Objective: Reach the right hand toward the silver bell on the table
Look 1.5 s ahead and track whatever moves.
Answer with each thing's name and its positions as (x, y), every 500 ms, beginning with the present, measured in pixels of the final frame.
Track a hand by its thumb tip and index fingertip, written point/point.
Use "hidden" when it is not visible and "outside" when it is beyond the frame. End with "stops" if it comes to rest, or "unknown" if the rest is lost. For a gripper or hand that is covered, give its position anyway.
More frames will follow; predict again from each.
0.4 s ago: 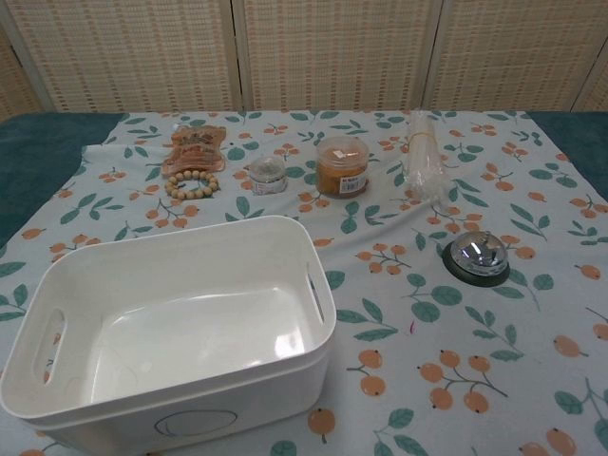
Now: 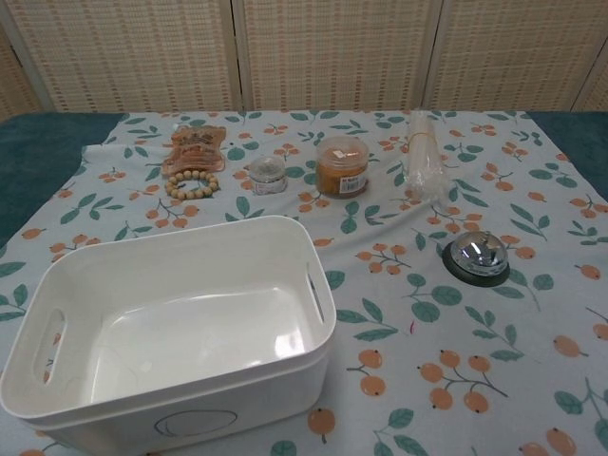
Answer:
right robot hand: outside (594, 219)/(507, 178) (506, 240)/(445, 210) (491, 250)/(435, 221)

